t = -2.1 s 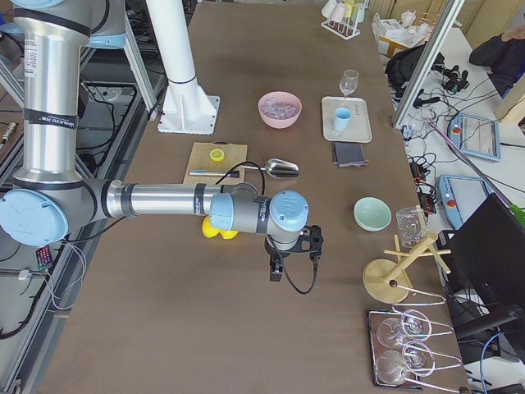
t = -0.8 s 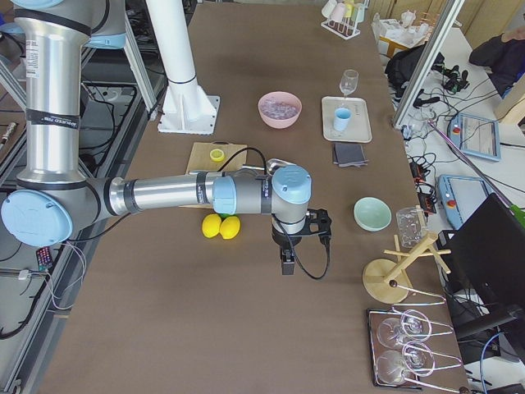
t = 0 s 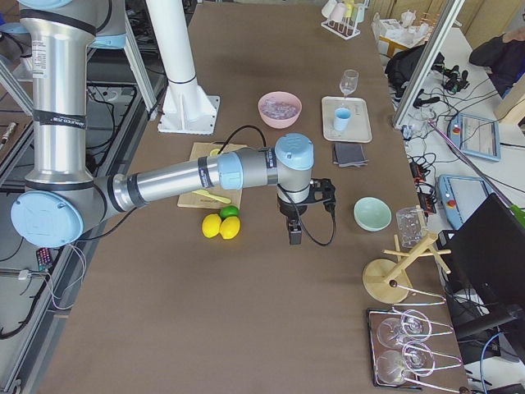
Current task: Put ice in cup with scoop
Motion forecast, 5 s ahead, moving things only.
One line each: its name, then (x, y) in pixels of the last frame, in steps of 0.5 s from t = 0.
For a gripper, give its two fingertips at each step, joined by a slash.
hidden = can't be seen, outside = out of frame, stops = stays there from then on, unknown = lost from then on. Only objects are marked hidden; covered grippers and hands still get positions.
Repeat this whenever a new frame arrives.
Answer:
metal scoop: hidden (276, 168) (276, 168) (276, 168) (276, 168) (276, 169) (276, 169) (276, 168) (279, 164) (287, 155) (299, 153)
robot's left gripper: outside/(283, 2) outside/(282, 3) outside/(282, 5) (285, 8)/(282, 12) (286, 15)/(280, 18) (286, 25)/(277, 26) (288, 35)/(277, 36) (289, 38)/(277, 39) (290, 44)/(277, 45) (290, 48)/(277, 50) (291, 50)/(277, 52)
robot's right gripper: (289, 214)/(293, 240) (282, 164)/(285, 185) (262, 147)/(263, 164) (254, 152)/(255, 169) (252, 159)/(252, 176) (249, 163)/(249, 178) (249, 164)/(248, 178) (248, 166)/(248, 174) (248, 165)/(248, 169) (259, 161)/(260, 164) (272, 166)/(274, 169)

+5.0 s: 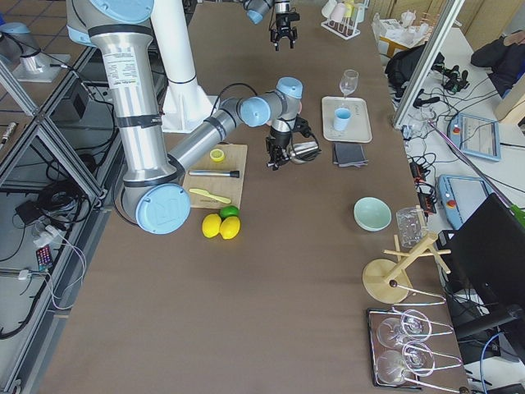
metal scoop: (300, 153) (292, 140) (284, 126) (276, 116) (268, 109) (267, 106) (268, 105) (270, 104) (268, 105) (268, 107) (270, 109)
robot's left gripper: (291, 51)/(277, 53) (288, 57)/(273, 61) (281, 65)/(266, 68) (285, 71)/(269, 74) (287, 74)/(272, 78) (290, 77)/(275, 80) (292, 80)/(276, 84) (286, 85)/(270, 88) (282, 89)/(265, 92) stops
robot's right gripper: (272, 166)/(274, 169) (267, 157)/(271, 160) (267, 138)/(271, 141) (259, 119)/(264, 121) (250, 111)/(255, 113) (251, 104)/(255, 106) (253, 102)/(257, 104) (254, 102)/(258, 104) (253, 103)/(257, 106) (252, 106)/(256, 108) (254, 109)/(258, 111)

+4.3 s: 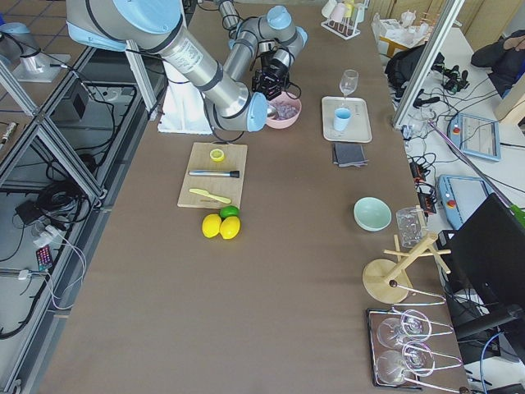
robot's right gripper: (252, 104)/(256, 107) (253, 107)/(257, 109) (255, 111)/(259, 113) (258, 115)/(262, 117) (259, 119)/(263, 120) (256, 123)/(260, 125) (257, 125)/(261, 126) stops

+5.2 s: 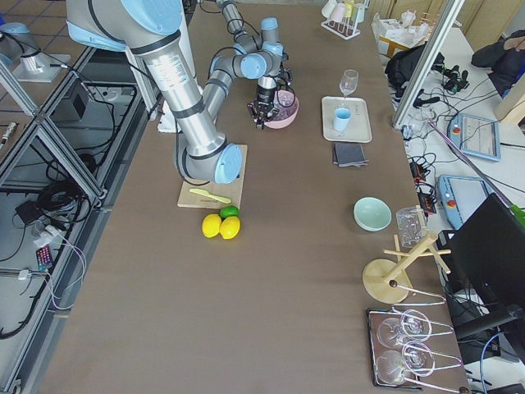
metal scoop: (273, 113) (276, 111) (279, 109) (285, 106) (292, 103) (303, 102) (312, 104) (312, 105) (312, 106) (316, 104) (321, 101)
robot's left gripper: (287, 92)/(271, 95) (287, 92)/(271, 95) (287, 92)/(271, 95) (287, 92)/(271, 95) (287, 92)/(271, 95) (288, 83)/(272, 86) (285, 65)/(270, 69) (285, 43)/(271, 46) (282, 27)/(272, 30) (279, 11)/(276, 17) outside/(278, 4)
robot's right gripper: (257, 128)/(261, 129) (258, 125)/(262, 127) (262, 125)/(266, 126) (267, 123)/(271, 124) (273, 121)/(277, 123) (281, 123)/(284, 126) (289, 127)/(292, 129) (284, 125)/(286, 128) (283, 120)/(285, 123) (291, 109)/(292, 113) (297, 101)/(298, 105)

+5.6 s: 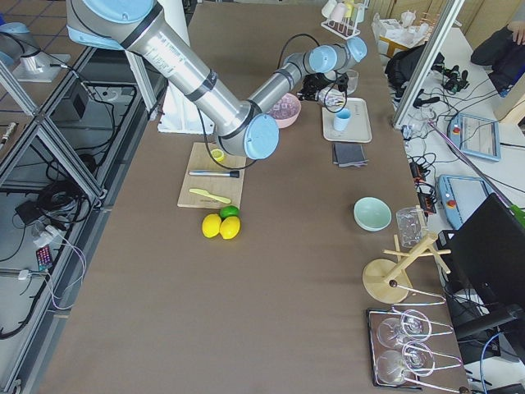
robot's left gripper: outside/(279, 2) outside/(281, 1) outside outside outside outside outside outside stops

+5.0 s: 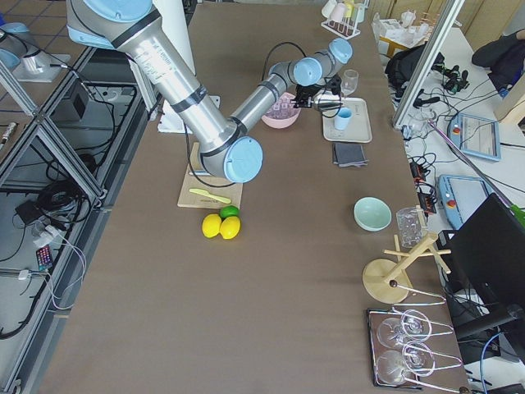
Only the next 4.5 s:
metal scoop: (324, 103) (310, 125) (299, 144) (292, 157) (286, 170) stops
robot's right gripper: (294, 102)/(294, 106) (283, 121)/(283, 125) (266, 148)/(266, 152) (259, 160)/(259, 164) (257, 169)/(256, 173) (256, 169)/(255, 173) (255, 167)/(254, 177) (255, 160)/(254, 176) (261, 155)/(260, 172) (270, 164)/(273, 182)

